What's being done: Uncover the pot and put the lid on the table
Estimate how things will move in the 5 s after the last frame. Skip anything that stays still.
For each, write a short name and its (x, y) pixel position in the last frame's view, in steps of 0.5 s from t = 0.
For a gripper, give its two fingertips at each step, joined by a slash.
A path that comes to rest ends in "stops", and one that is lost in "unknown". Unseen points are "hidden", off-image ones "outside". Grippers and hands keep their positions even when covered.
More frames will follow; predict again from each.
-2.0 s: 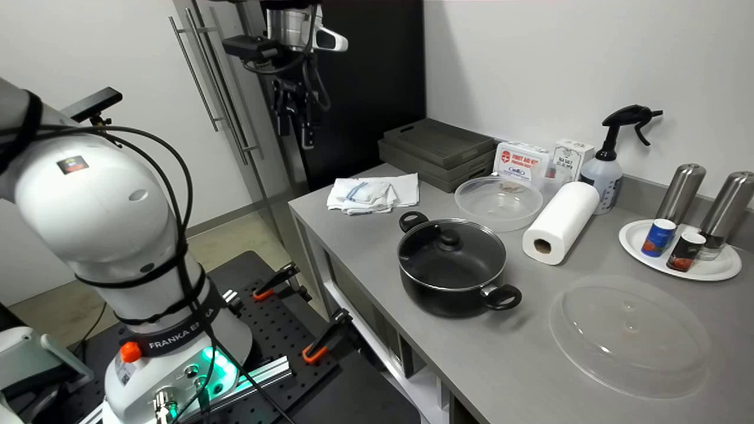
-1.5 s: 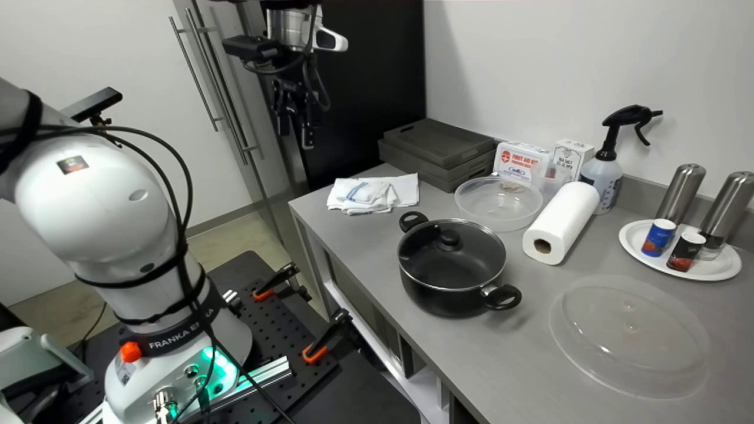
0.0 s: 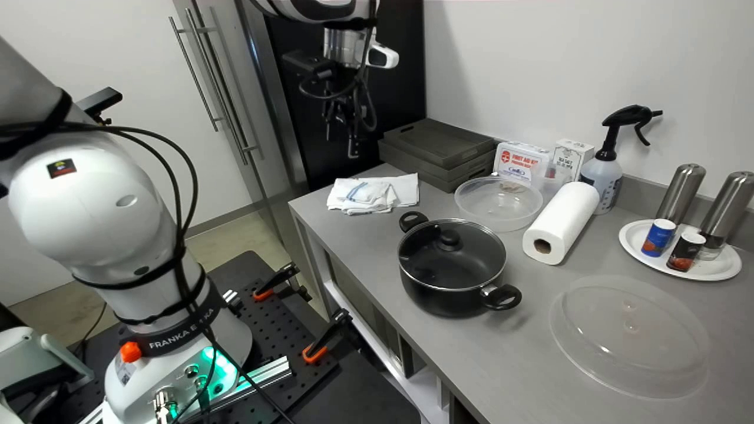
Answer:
gripper: (354, 157)/(335, 143) (395, 162)/(377, 146) (420, 169)/(405, 151) (433, 181)/(419, 161) (444, 191)/(431, 171) (452, 206)/(441, 184) (452, 225)/(444, 203) (454, 237)/(446, 214) (460, 241)/(452, 218) stops

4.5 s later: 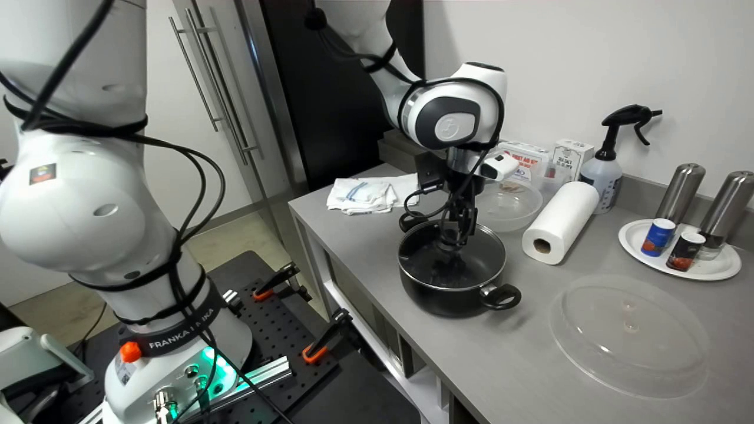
glass pot lid with black knob: (451, 252) (451, 252) (451, 252) (451, 252) (451, 252) (451, 251) (450, 248) (447, 236) (442, 221) (431, 206) (420, 191)
gripper: (462, 245)/(454, 223) (462, 246)/(453, 224) (461, 246)/(453, 224) (459, 250)/(451, 227) (457, 248)/(453, 234) (458, 247)/(454, 235) (457, 245)/(453, 233) (453, 231)/(449, 219) (449, 215)/(443, 204) (442, 196)/(434, 186) (428, 181)/(419, 174)

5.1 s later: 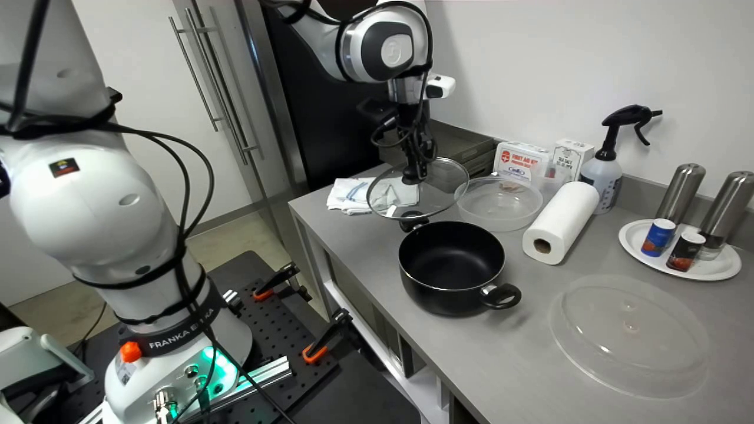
glass pot lid with black knob: (417, 187) (403, 173) (389, 165) (378, 165) (371, 174) (368, 185) (373, 194) (387, 193) (402, 193) (415, 196) (419, 202)
gripper: (424, 177)/(415, 171) (410, 163)/(400, 158) (395, 155)/(385, 152) (384, 154)/(373, 152) (377, 164)/(367, 162) (373, 176)/(363, 174) (380, 186)/(369, 185) (392, 185)/(382, 184) (410, 182)/(400, 180) (422, 189)/(412, 185) (427, 197)/(418, 193)

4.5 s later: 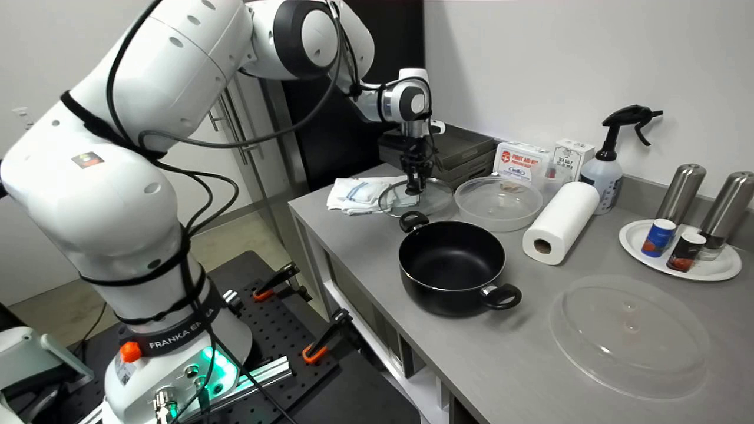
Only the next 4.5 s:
glass pot lid with black knob: (416, 197) (419, 202) (422, 208) stops
gripper: (422, 189)/(413, 186) (427, 198)/(418, 193) (429, 201)/(420, 197) (431, 199)/(419, 194) (434, 194)/(417, 186) (431, 181)/(414, 174) (430, 142)/(412, 136) (428, 124)/(409, 117) (424, 129)/(404, 119) (421, 131)/(401, 121)

